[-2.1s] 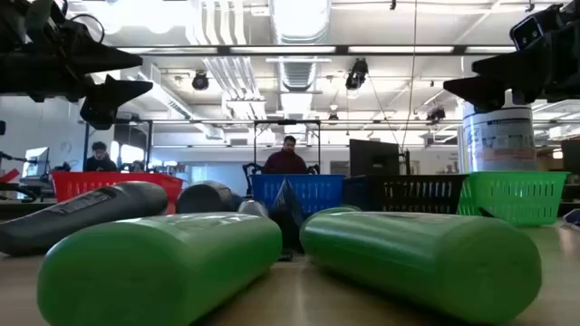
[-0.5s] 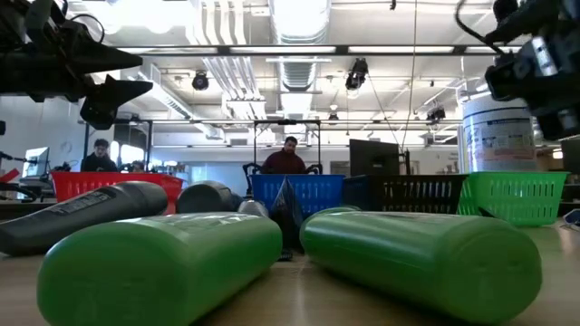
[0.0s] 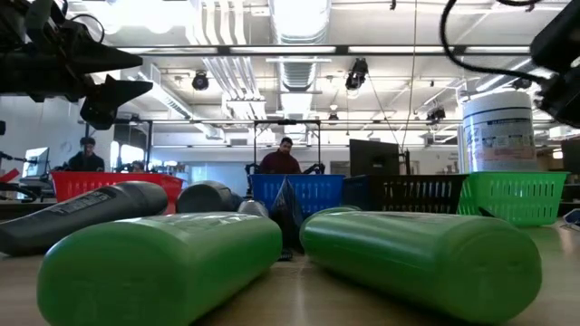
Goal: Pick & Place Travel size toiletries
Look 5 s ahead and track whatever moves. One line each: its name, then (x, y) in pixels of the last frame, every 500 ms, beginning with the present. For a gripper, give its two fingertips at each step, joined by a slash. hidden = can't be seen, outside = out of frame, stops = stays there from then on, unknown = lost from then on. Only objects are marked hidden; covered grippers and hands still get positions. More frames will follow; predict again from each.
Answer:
blue toothbrush package: (575, 219) (576, 220) (570, 216) (535, 183) hidden hidden hidden hidden hidden hidden hidden
blue toothbrush package: (467, 226) (467, 226) (467, 226) (467, 226) (467, 226) (467, 226) (467, 226) (467, 226) (467, 226) (470, 193) (474, 152)
robot's right gripper: outside outside outside (531, 133)/(531, 133) (475, 167)/(476, 167) (455, 179)/(474, 186) (483, 110)/(473, 126) (466, 204)/(450, 200) (458, 234)/(448, 225) (456, 243)/(451, 238) (454, 217)/(453, 216)

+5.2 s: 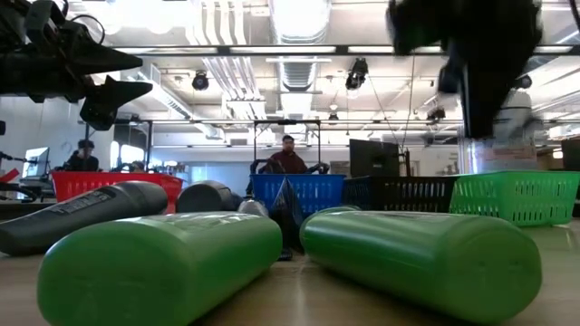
green shampoo bottle: (424, 263) (424, 263) (424, 263) (424, 263) (424, 263) (424, 263) (425, 263) (426, 264) (383, 262) (358, 260) (359, 260)
green shampoo bottle: (337, 230) (337, 230) (337, 230) (337, 230) (337, 230) (337, 230) (344, 229) (352, 228) stops
blue toothbrush package: (476, 136) (480, 148) hidden hidden hidden hidden hidden hidden hidden hidden hidden
blue toothbrush package: (287, 217) (287, 217) (287, 217) (287, 217) (287, 217) (287, 217) (297, 221) (310, 226) (303, 175) (345, 126) (415, 98)
robot's left gripper: (149, 92)/(140, 70) (149, 92)/(140, 70) (149, 92)/(140, 70) (148, 88)/(142, 53) (147, 87)/(140, 52) (138, 93)/(127, 56) (138, 94)/(127, 57) (137, 98)/(127, 61) (137, 98)/(127, 61) (141, 98)/(134, 63) (123, 124)/(111, 97)
robot's right gripper: (468, 134)/(468, 135) (494, 170)/(495, 170) (471, 160)/(490, 166) (392, 107)/(400, 121) (321, 162)/(336, 167) (302, 199)/(319, 199) (290, 200)/(307, 198) (299, 230)/(312, 224) (308, 227)/(309, 226) (313, 107)/(315, 108) (478, 119)/(482, 119)

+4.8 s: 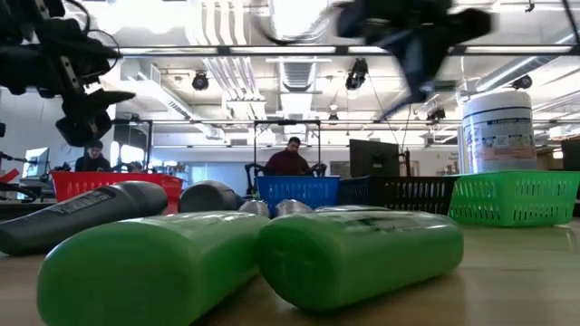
dark gray bottle: hidden hidden hidden hidden hidden hidden (101, 103) (134, 165) hidden hidden hidden
dark gray bottle: (82, 217) (82, 217) (82, 217) (82, 217) (82, 217) (82, 217) (82, 217) (82, 217) (82, 217) (82, 212) (94, 176)
robot's left gripper: (129, 106)/(119, 70) (126, 151)/(116, 135) (47, 58)/outside outside outside outside (122, 117)/(136, 105) (136, 172)/(172, 155) (132, 138)/(157, 102) (94, 223)/(150, 215) (127, 143)/(160, 125)
robot's right gripper: (423, 104)/(425, 104) (497, 163)/(508, 160) (445, 124)/(464, 126) (445, 126)/(459, 125) (445, 127)/(456, 125) (441, 118)/(452, 119) (409, 93)/(437, 101) (409, 99)/(439, 104) (418, 103)/(442, 105) (428, 107)/(445, 105) (433, 108)/(445, 105)

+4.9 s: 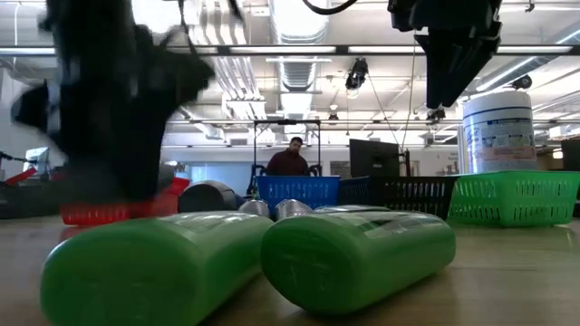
green shampoo bottle: (159, 267) (159, 267) (159, 267) (160, 268) (164, 273) (177, 273) (182, 273) stops
green shampoo bottle: (353, 226) (353, 226) (353, 226) (358, 226) (378, 209) (383, 126) (394, 178) hidden hidden hidden hidden
dark gray bottle: (86, 188) (125, 124) hidden hidden hidden hidden hidden hidden hidden hidden hidden
dark gray bottle: (227, 208) (227, 208) (227, 208) (227, 208) (227, 208) (227, 208) (227, 208) (227, 208) (222, 199) (171, 146) (124, 147)
dark gray bottle: (208, 208) (208, 208) (208, 208) (207, 208) (203, 207) (203, 207) (203, 207) (203, 207) (199, 207) stops
gray squeeze tube: (250, 226) (250, 226) (250, 226) (248, 227) (241, 228) stops
robot's left gripper: (116, 205)/(147, 198) (134, 140)/(160, 137) (162, 131)/(192, 110) (141, 96)/(131, 67) (126, 53)/(102, 3) (115, 77)/(100, 31) (183, 140)/(202, 108) (220, 187)/(247, 180) (227, 228)/(245, 235) (177, 133)/(191, 133) (124, 178)/(165, 174)
robot's right gripper: (432, 108)/(445, 106) (431, 107)/(444, 105) (430, 100)/(438, 111) (339, 160)/(400, 180) (337, 258)/(380, 251) (363, 109)/(375, 111) (384, 164)/(406, 165) (393, 113)/(429, 124) (385, 83)/(419, 100) (386, 79)/(419, 97) (384, 75)/(417, 96)

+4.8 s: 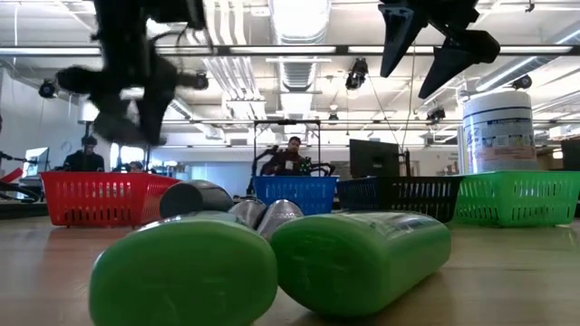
green shampoo bottle: (182, 273) (182, 273) (176, 273) (121, 271) (97, 269) stops
green shampoo bottle: (358, 262) (358, 262) (344, 263) (254, 274) (207, 278) (234, 276) (308, 228) (399, 150) (421, 170) hidden hidden
dark gray bottle: (127, 130) (121, 171) (120, 179) stops
robot's left gripper: (133, 148)/(157, 148) (130, 168)/(173, 157) (142, 125)/(170, 102) (146, 117)/(164, 94) (148, 114)/(162, 92) (148, 114)/(162, 91) (146, 109)/(162, 84) (150, 96)/(147, 69) (173, 71)/(143, 37) (193, 102)/(126, 85) (235, 177)/(142, 211)
robot's right gripper: (384, 79)/(420, 98) (415, 67)/(393, 98) (488, 211)/(373, 192) (445, 298)/(332, 272) (327, 165)/(240, 158) (403, 266)/(228, 227) (474, 308)/(399, 291) (467, 99)/(480, 105) (398, 162)/(420, 167) (384, 148)/(416, 158) (422, 133)/(440, 143)

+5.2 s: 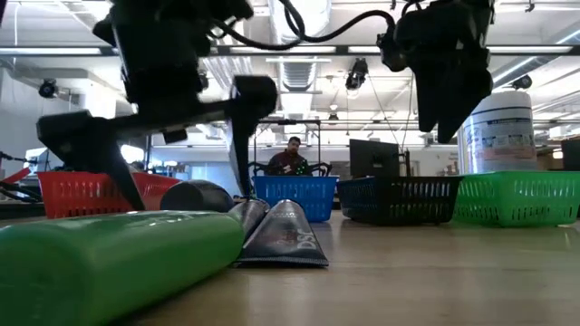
green shampoo bottle: (98, 268) (87, 269) (80, 270) stops
dark gray bottle: (197, 207) (207, 145) (195, 116) (149, 137) (103, 158) (96, 158) (90, 158) stops
robot's left gripper: (252, 194)/(156, 228) (221, 222)/(167, 236) (174, 100)/(188, 84) (101, 162)/(129, 153) (108, 172)/(152, 152) (98, 166)/(136, 151) (157, 82)/(164, 57) (138, 73)/(128, 37) (155, 113)/(162, 73) (158, 162)/(214, 117) (126, 193)/(225, 151)
robot's right gripper: (426, 133)/(442, 143) (425, 132)/(441, 142) (421, 132)/(440, 141) (400, 128)/(424, 139) (398, 127)/(424, 139) (412, 120)/(432, 138) (343, 111)/(387, 154) (301, 174)/(361, 188) (413, 111)/(454, 121) (507, 123)/(534, 134) (531, 131)/(547, 145)

